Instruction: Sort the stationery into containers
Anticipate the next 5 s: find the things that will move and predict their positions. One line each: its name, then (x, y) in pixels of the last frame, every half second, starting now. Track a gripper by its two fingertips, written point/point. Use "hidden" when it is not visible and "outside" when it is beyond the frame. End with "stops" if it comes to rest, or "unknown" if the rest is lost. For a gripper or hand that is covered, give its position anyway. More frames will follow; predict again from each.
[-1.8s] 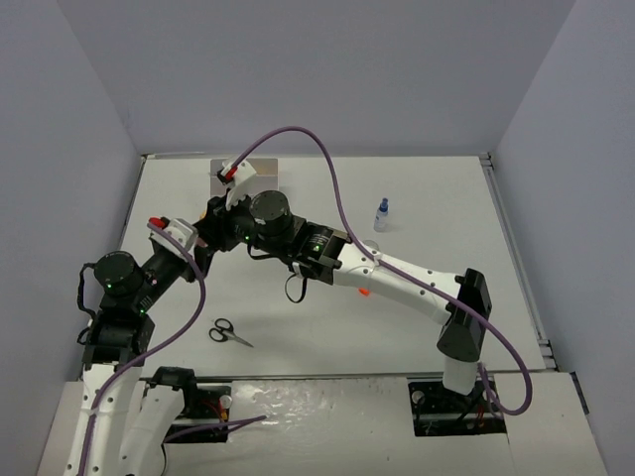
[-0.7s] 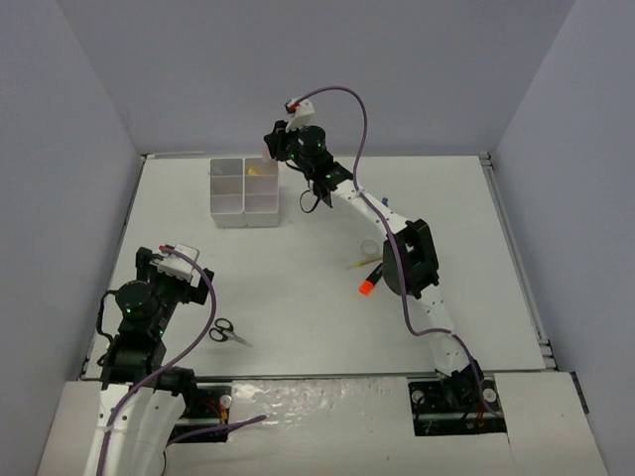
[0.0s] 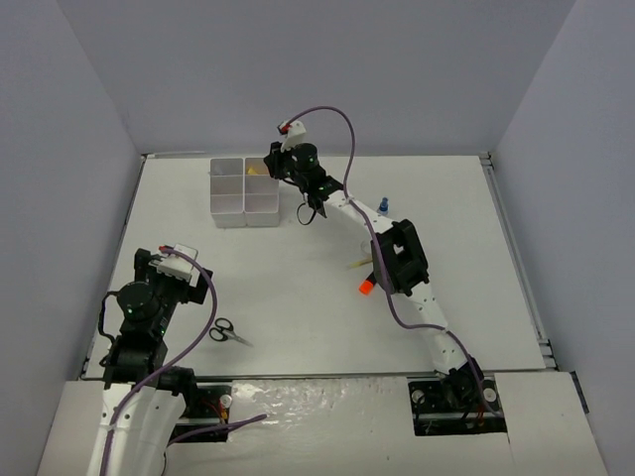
black highlighter with orange cap: (373, 279) (373, 279) (373, 279) (373, 279) (373, 279) (381, 279) (350, 217) (288, 149) (265, 152) (259, 160) (259, 173)
robot's right gripper: (266, 161)/(272, 158) (258, 168)/(279, 159) (338, 201)/(370, 200) (362, 249)/(387, 262) (372, 271)/(384, 279) (378, 274)/(386, 280) (380, 228)/(389, 233) (264, 126)/(273, 123) (251, 153)/(258, 147) (253, 155)/(260, 149) (253, 171)/(267, 159)

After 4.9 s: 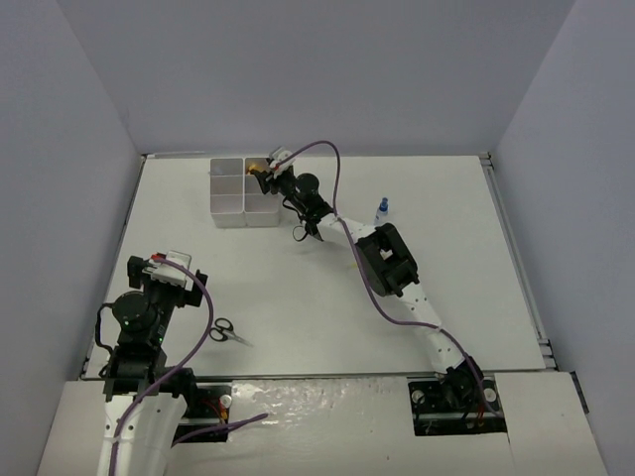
black-handled scissors: (228, 332) (228, 332) (228, 332) (228, 332) (228, 332) (228, 332) (228, 332) (229, 329) (231, 319) (232, 315) (234, 311)
robot's left gripper: (154, 259)/(197, 270) (156, 259)/(198, 272) (136, 239)/(172, 271) (183, 293)/(200, 318) (222, 307)/(229, 326) (219, 300)/(225, 312) (216, 308)/(220, 321) (215, 314)/(218, 325) (216, 306)/(219, 313) (225, 294)/(227, 301) (224, 292)/(227, 299)
robot's right gripper: (254, 171)/(267, 161) (249, 155)/(268, 141) (286, 158)/(313, 144) (324, 188)/(348, 182) (337, 194)/(362, 191) (345, 202)/(370, 200) (357, 202)/(384, 200) (365, 206)/(392, 205) (370, 208)/(397, 207) (379, 209)/(407, 208) (381, 211)/(409, 210)

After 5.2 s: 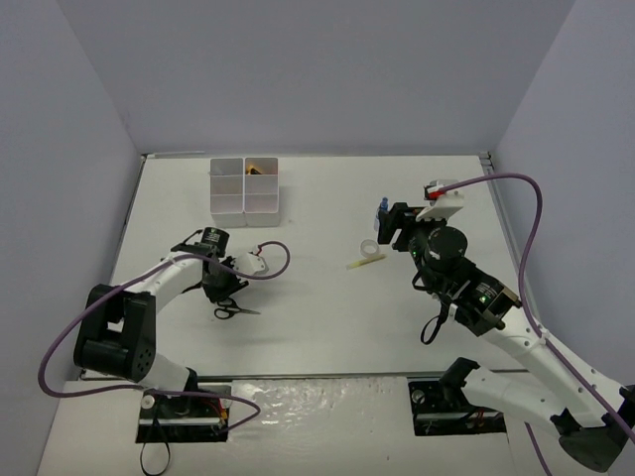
black-handled scissors: (234, 309) (228, 266) (222, 222) (227, 179) (238, 154) (242, 150) (240, 150) (237, 149) (238, 153) (247, 150) (222, 152)
robot's left gripper: (220, 293)/(223, 299) (222, 293)/(223, 295) (214, 254)/(216, 256) (219, 146)/(219, 149) (243, 134)/(243, 137) (245, 130)/(244, 133) (243, 129)/(242, 132) (240, 129)/(239, 131) (238, 133)/(238, 135) (250, 130)/(250, 133) (224, 134)/(223, 137)
robot's right gripper: (381, 211)/(409, 210) (391, 209)/(419, 210) (393, 210)/(422, 211) (396, 213)/(424, 214) (401, 219)/(431, 220) (395, 220)/(425, 220) (395, 218)/(425, 220) (395, 218)/(425, 220) (396, 220)/(426, 222) (373, 206)/(404, 204) (291, 228)/(312, 214)

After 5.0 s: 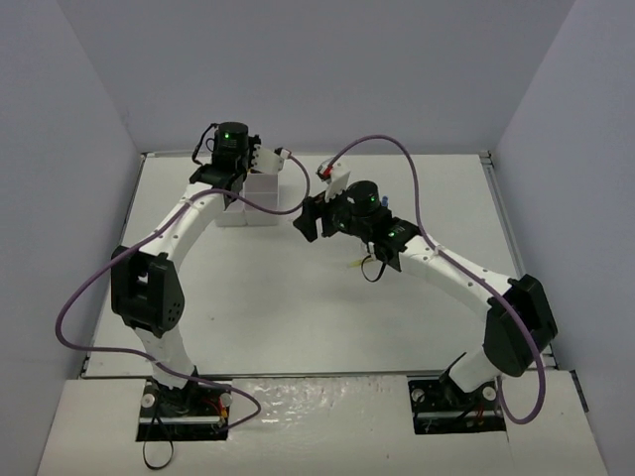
black-handled scissors: (222, 152) (219, 161) (221, 160) (222, 159) (230, 163) (244, 172) (249, 177) (252, 178) (252, 179) (251, 168) (231, 155)
robot's left gripper: (224, 133)/(224, 136) (222, 143)/(221, 146) (222, 142)/(221, 145) (222, 143)/(221, 146) (233, 143)/(232, 146) (249, 157)/(248, 159) (251, 159)/(251, 161) (260, 164)/(258, 169) (258, 170)/(258, 172) (257, 153)/(256, 155) (241, 141)/(241, 144)
robot's right gripper: (294, 224)/(315, 210) (283, 232)/(303, 218) (285, 230)/(306, 215) (294, 224)/(316, 210) (311, 219)/(335, 205) (319, 220)/(343, 207) (322, 219)/(347, 207) (324, 222)/(349, 210) (326, 221)/(351, 208) stops

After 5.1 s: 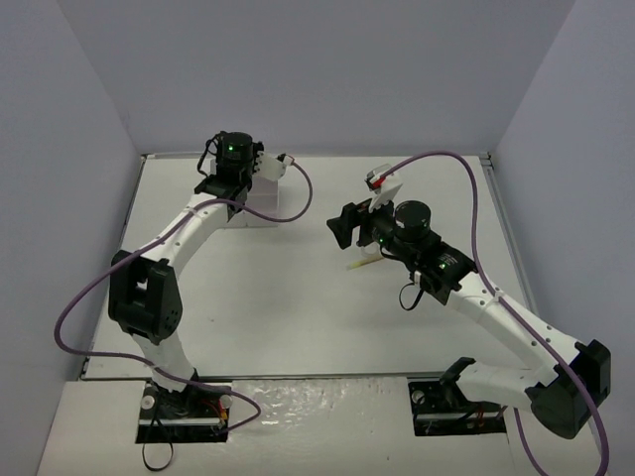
black-handled scissors: (223, 152) (215, 157) (215, 158) (196, 157) (182, 164) (173, 172) (171, 177) (171, 178) (171, 178) (177, 183) (204, 178)
robot's left gripper: (225, 135)/(225, 137) (217, 141)/(216, 144) (217, 142)/(216, 144) (193, 146)/(193, 149) (178, 150)/(179, 153) (170, 156)/(170, 158) (172, 160)/(172, 163) (172, 160)/(172, 163) (173, 160)/(173, 163) (179, 166)/(179, 169) (209, 160)/(208, 162)
robot's right gripper: (329, 220)/(355, 207) (331, 221)/(357, 209) (330, 220)/(355, 208) (280, 218)/(300, 205) (260, 239)/(278, 227) (254, 239)/(271, 229) (251, 236)/(269, 227) (254, 230)/(273, 220) (257, 227)/(276, 216) (261, 227)/(281, 216) (275, 230)/(297, 220)

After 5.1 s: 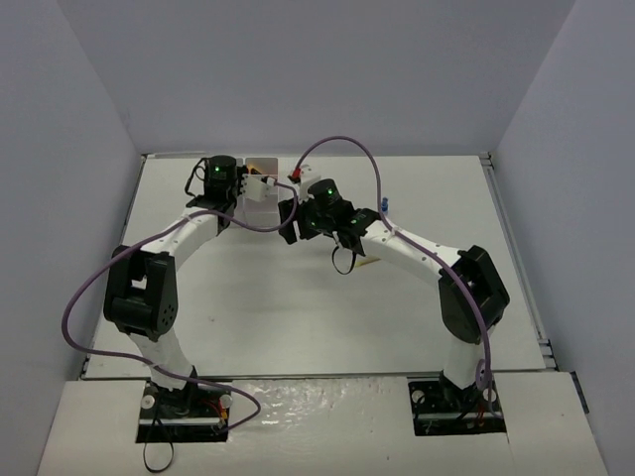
black-handled scissors: (208, 178) (214, 178) (209, 179) (196, 174) (196, 184) (196, 175) (197, 173) (198, 174) (204, 180) (209, 186) (209, 186)
robot's left gripper: (214, 161)/(213, 163) (218, 165)/(218, 167) (209, 172)/(209, 174) (194, 158)/(194, 161) (196, 170)/(196, 172) (198, 161)/(198, 164) (203, 152)/(203, 154) (201, 160)/(201, 162) (204, 178)/(205, 180) (209, 176)/(209, 178) (209, 175)/(210, 183)
robot's right gripper: (279, 232)/(301, 221) (292, 217)/(315, 206) (297, 212)/(320, 202) (299, 201)/(323, 193) (295, 202)/(319, 195) (280, 159)/(304, 147) (305, 149)/(329, 145) (311, 162)/(335, 162) (318, 168)/(342, 170) (322, 165)/(347, 167) (323, 167)/(349, 169)

